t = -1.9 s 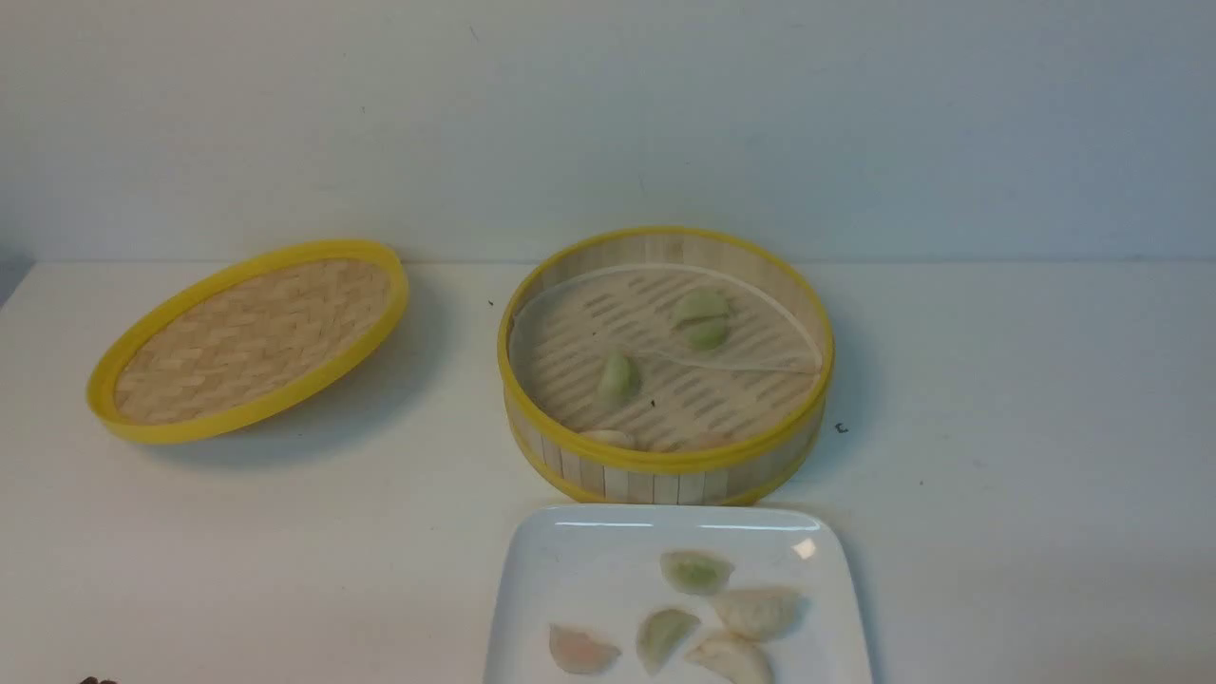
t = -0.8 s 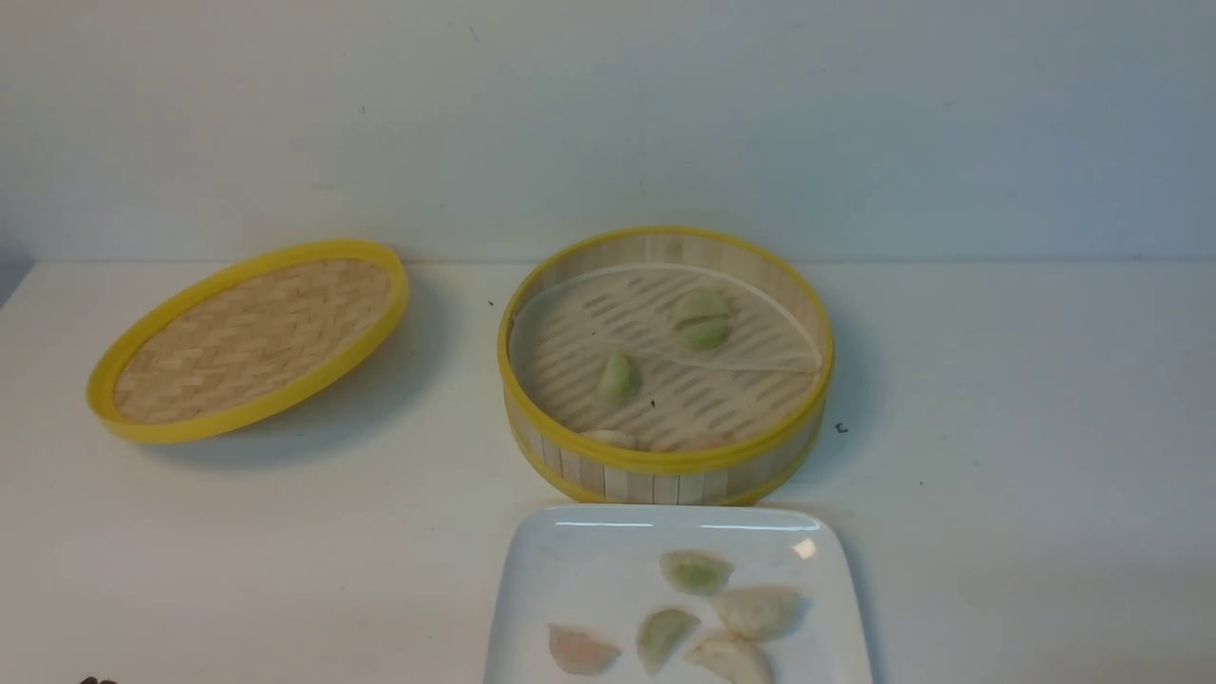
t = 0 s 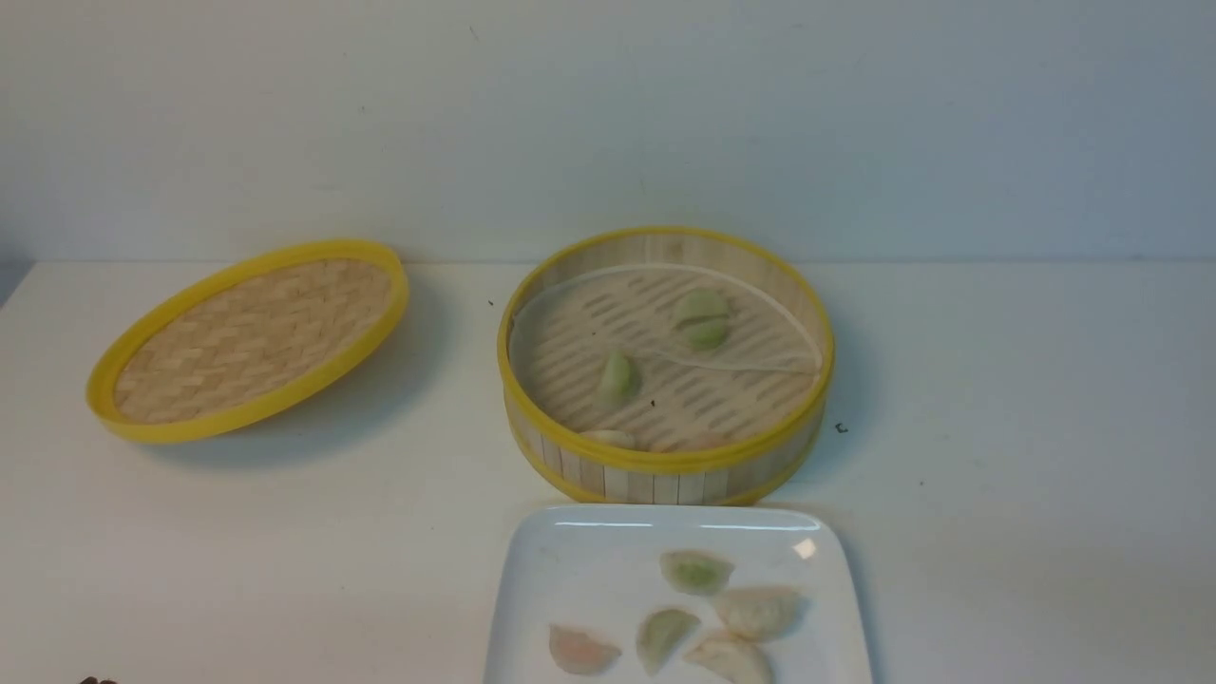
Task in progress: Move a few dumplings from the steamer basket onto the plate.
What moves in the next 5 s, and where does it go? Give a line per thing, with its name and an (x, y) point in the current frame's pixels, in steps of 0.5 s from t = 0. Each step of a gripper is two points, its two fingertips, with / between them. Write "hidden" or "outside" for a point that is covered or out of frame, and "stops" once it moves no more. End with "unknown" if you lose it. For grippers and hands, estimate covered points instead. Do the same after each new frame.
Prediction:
small green dumpling: (705, 332) (705, 332) (705, 332) (705, 332) hidden hidden hidden (754, 205) (701, 578) (600, 619) (604, 612)
robot's right gripper: outside outside (1166, 186)/(1166, 186) (806, 219)/(812, 217) (685, 313)/(735, 288) (678, 348)/(726, 324) (687, 335)/(722, 318) (723, 207)/(765, 189) (678, 570)/(711, 532) (591, 585)/(643, 524) (681, 267)/(740, 234)

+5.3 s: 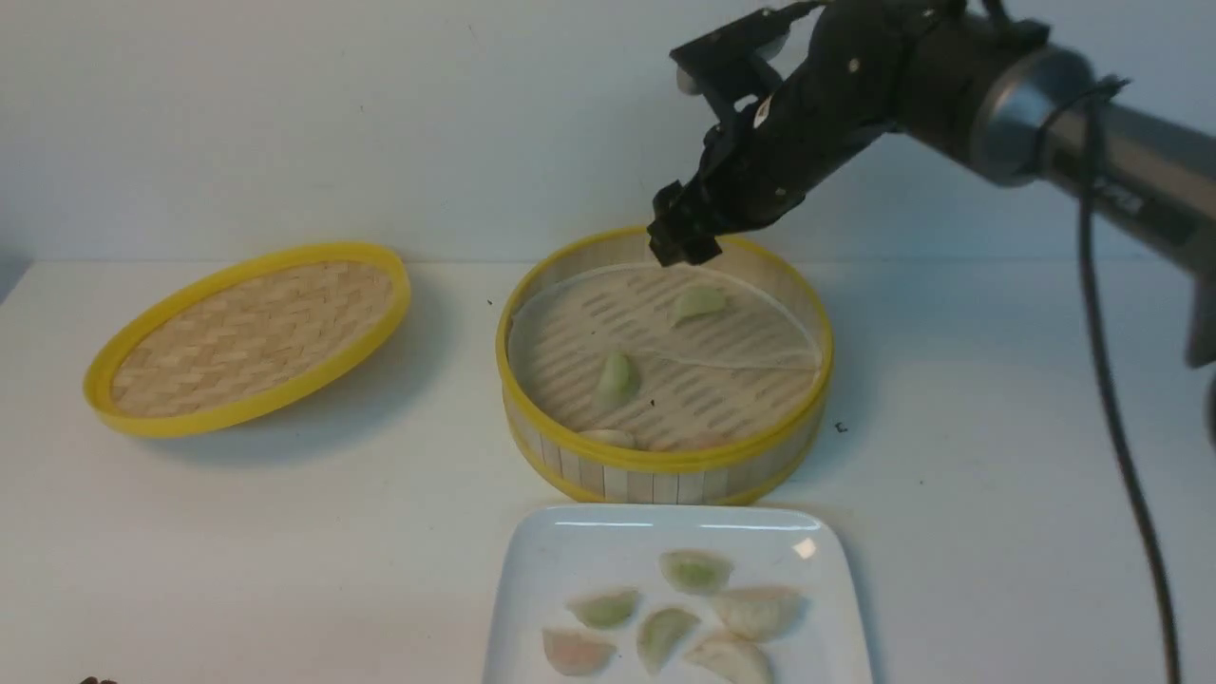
pale green dumpling: (699, 304) hidden hidden (737, 142) hidden (800, 542) (773, 551) stops
robot's right gripper: (665, 250)/(717, 221) (663, 313)/(709, 285) (675, 314)/(716, 291) (683, 121)/(736, 99) (770, 453)/(825, 420) (744, 549)/(797, 526) (732, 529)/(797, 499) (1073, 239)/(1073, 239) outside outside outside

